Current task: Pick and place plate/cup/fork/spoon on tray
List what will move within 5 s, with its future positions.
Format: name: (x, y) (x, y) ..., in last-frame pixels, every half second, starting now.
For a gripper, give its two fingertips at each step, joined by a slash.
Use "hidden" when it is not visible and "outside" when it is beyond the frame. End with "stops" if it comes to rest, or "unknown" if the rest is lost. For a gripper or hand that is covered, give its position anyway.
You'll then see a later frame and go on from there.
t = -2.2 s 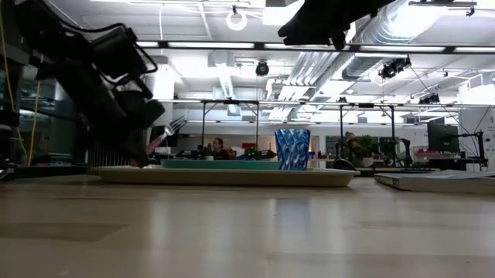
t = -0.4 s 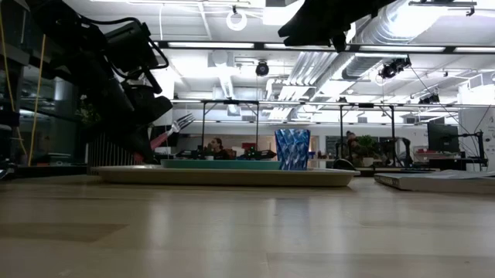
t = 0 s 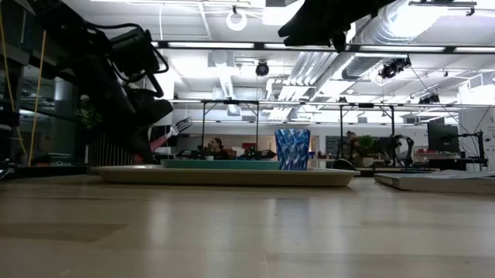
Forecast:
fork with red handle: (164, 139) (166, 141) (176, 140) (180, 138) (173, 137) (171, 154) (166, 155) (156, 170) stops
beige tray: (226, 176) (226, 176) (226, 176) (226, 176) (226, 176) (250, 177) (249, 177) (248, 177) (244, 177) stops
teal plate: (221, 164) (221, 164) (223, 164) (227, 164) (227, 164) (241, 165) (241, 165) (240, 165) stops
blue patterned cup: (292, 150) (292, 150) (292, 150) (292, 150) (292, 150) (303, 150) stops
robot's left gripper: (150, 161)/(150, 161) (153, 160)/(153, 160) (159, 162)/(159, 162) (166, 156)/(167, 156) (157, 157)/(157, 157) (158, 174)/(158, 174) (155, 175)/(156, 174) (153, 176)/(158, 173) (152, 174)/(157, 172) (152, 170)/(157, 168) (163, 159)/(164, 159)
robot's right gripper: (280, 35)/(285, 43) (280, 35)/(285, 43) (280, 35)/(285, 43) (282, 40)/(287, 47) (283, 42)/(288, 49) (284, 45)/(289, 53) stops

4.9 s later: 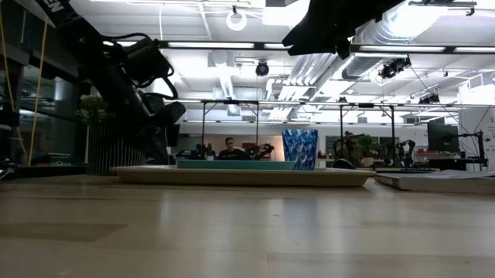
robot's left gripper: (163, 159)/(166, 158) (148, 164)/(148, 164) (144, 166)/(144, 166) (139, 170)/(139, 170) (140, 172)/(140, 172) (149, 170)/(149, 170) (153, 162)/(153, 162) (147, 174)/(147, 174) (156, 174)/(156, 174) (172, 163)/(172, 163) (172, 163)/(172, 163)

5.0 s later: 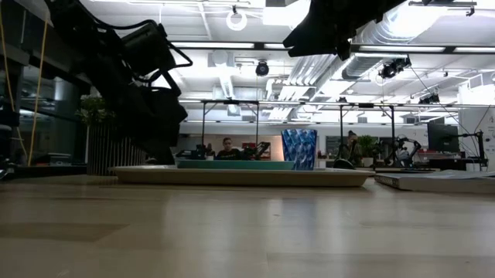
robot's left gripper: (172, 163)/(172, 163) (170, 167)/(170, 167) (169, 164)/(169, 164) (169, 150)/(172, 151) (156, 154)/(169, 161) (160, 161)/(173, 170) (159, 165)/(168, 171) (164, 165)/(165, 165) (155, 162)/(165, 169) (159, 170)/(173, 178) (164, 177)/(169, 179)

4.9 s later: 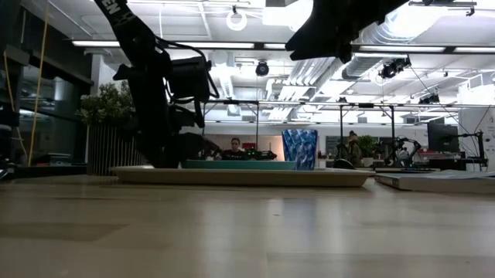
fork with red handle: (167, 168) (173, 161) (183, 125) (210, 50) (226, 20) (233, 21) (240, 22) (241, 24) (249, 36) (282, 47) (280, 44)
teal plate: (238, 165) (261, 165) stops
robot's left gripper: (163, 176)/(170, 180) (164, 168)/(165, 168) (176, 133)/(176, 133) (209, 50)/(209, 50) (203, 21)/(203, 21) (216, 22)/(216, 22) (242, 26)/(242, 26) (242, 26)/(242, 26) (230, 50)/(232, 43) (213, 23)/(214, 1) (235, 8)/outside
robot's right gripper: (287, 50)/(291, 58) (286, 49)/(291, 58) (287, 50)/(291, 58) (287, 50)/(291, 58) (279, 38)/(283, 45) (273, 6)/(273, 17) outside outside (272, 8)/(272, 8) (290, 13)/(290, 13) (290, 10)/(290, 10)

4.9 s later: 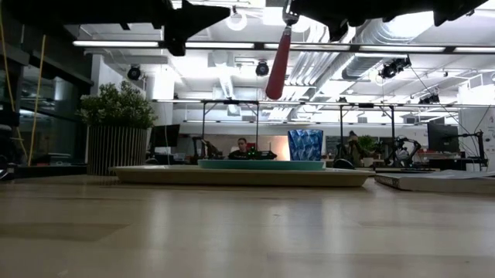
fork with red handle: (285, 42) (263, 48) (247, 66) (248, 68) (228, 67) (200, 91) (193, 139) (174, 156) (159, 169) stops
robot's left gripper: (231, 9)/outside (251, 13)/outside (249, 18)/(254, 2) (251, 14)/(251, 14) (219, 20)/(219, 20) (199, 21)/(199, 21) (206, 32)/(206, 32) (205, 34)/(205, 34) (198, 60)/(201, 57) (140, 130)/(148, 128) (132, 152)/(144, 147)
robot's right gripper: (291, 10)/(291, 10) (269, 9)/(269, 9) (249, 21)/(249, 21) (249, 23)/(249, 24) (269, 4)/(267, 15) (284, 12)/(282, 21) (287, 20)/(285, 28) stops

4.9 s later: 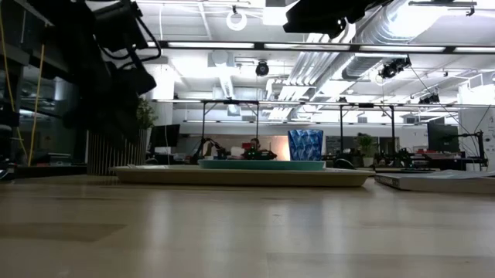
fork with red handle: (159, 169) (159, 169) (159, 169) (163, 169) (183, 164) (188, 144) (159, 141) (111, 155) (126, 165) (152, 168) (152, 168)
robot's left gripper: (126, 151)/(138, 146) (131, 162)/(141, 158) (136, 169)/(146, 165) (138, 168)/(142, 167) (150, 150)/(150, 150) (154, 109)/(154, 109) (164, 58)/(164, 58) (170, 60)/(170, 60) (156, 68)/(156, 68) (157, 106)/(158, 106) (170, 150)/(157, 159)
robot's right gripper: (286, 20)/(285, 30) (286, 20)/(284, 30) (286, 20)/(284, 30) (286, 19)/(285, 30) (286, 19)/(285, 30) (285, 19)/(284, 29) (285, 19)/(284, 29) (281, 8)/(281, 20) (284, 15)/(283, 26) stops

